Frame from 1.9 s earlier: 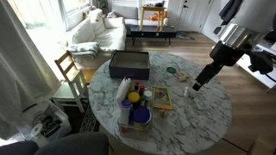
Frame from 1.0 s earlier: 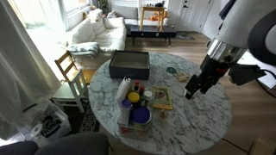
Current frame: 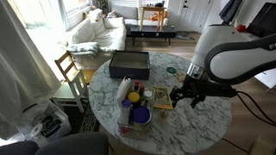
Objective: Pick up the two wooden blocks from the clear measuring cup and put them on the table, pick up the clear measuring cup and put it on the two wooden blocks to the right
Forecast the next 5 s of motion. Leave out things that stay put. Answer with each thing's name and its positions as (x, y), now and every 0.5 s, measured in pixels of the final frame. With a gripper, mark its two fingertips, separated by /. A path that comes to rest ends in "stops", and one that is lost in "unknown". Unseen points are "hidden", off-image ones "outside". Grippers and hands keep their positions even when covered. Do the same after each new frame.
wooden block: (163, 115) (163, 115) (163, 115) (163, 115) (163, 115) (163, 115) (163, 115) (164, 115) (165, 115) (166, 112) (179, 103)
wooden block: (165, 115) (165, 115) (165, 115) (165, 115) (165, 115) (165, 115) (165, 115) (166, 116) (166, 116) (168, 113) (180, 104)
gripper: (191, 107)/(174, 106) (185, 112)/(168, 107) (177, 114)/(161, 106) (175, 116)/(160, 107) (171, 117)/(161, 111) (174, 118)/(160, 108) (175, 120)/(161, 111) (170, 119)/(163, 114) (169, 118)/(163, 114) (171, 113)/(165, 110) (184, 103)/(178, 100)

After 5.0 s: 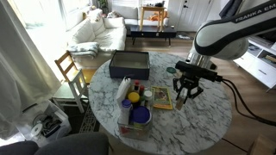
wooden block: (179, 103) (190, 109) hidden hidden hidden hidden (181, 118) stops
wooden block: (180, 104) (191, 111) hidden hidden hidden hidden (184, 118) stops
gripper: (184, 103)/(178, 100) (195, 110)/(188, 108) (190, 113)/(184, 111) (185, 116)/(180, 113) (184, 119)/(179, 116) (183, 122)/(177, 119) (186, 121)/(173, 114) (185, 117)/(169, 110) (184, 116)/(168, 112) (181, 116)/(168, 115) (177, 115)/(165, 115)

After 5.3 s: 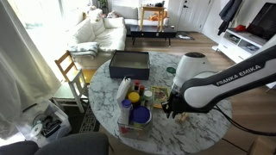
clear measuring cup: (164, 117) (164, 117) (165, 116) (165, 114) (175, 113) (185, 112) (184, 113) stops
gripper: (173, 117)/(167, 117) (174, 118)/(164, 118) (169, 119)/(165, 119) (170, 114)/(169, 114) (181, 106)/(181, 106) (191, 111)/(190, 111) (190, 113)/(190, 113) (190, 113)/(189, 112) (190, 113)/(189, 113) (192, 113)/(185, 111) (197, 107)/(182, 104)

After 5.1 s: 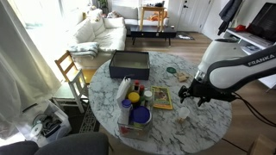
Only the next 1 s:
gripper: (198, 105)/(182, 103) (200, 98)/(186, 100) (202, 97)/(193, 105)

